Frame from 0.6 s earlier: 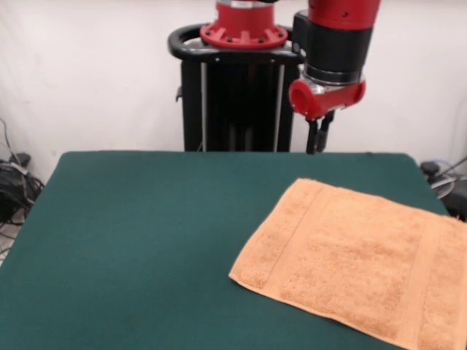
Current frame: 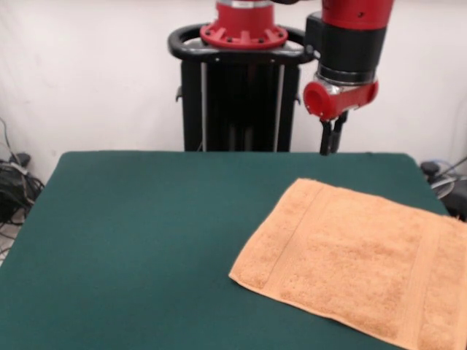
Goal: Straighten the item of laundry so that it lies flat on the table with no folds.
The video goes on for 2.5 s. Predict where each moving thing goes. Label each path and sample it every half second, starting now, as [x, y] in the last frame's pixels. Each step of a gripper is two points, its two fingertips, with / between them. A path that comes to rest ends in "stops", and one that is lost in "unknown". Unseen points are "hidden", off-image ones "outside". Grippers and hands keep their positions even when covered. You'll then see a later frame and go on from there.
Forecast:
gripper: [334, 149]/[334, 149] [334, 149]/[334, 149] [334, 149]/[334, 149] [333, 150]/[333, 150] [333, 154]/[333, 154] [328, 157]/[328, 157]

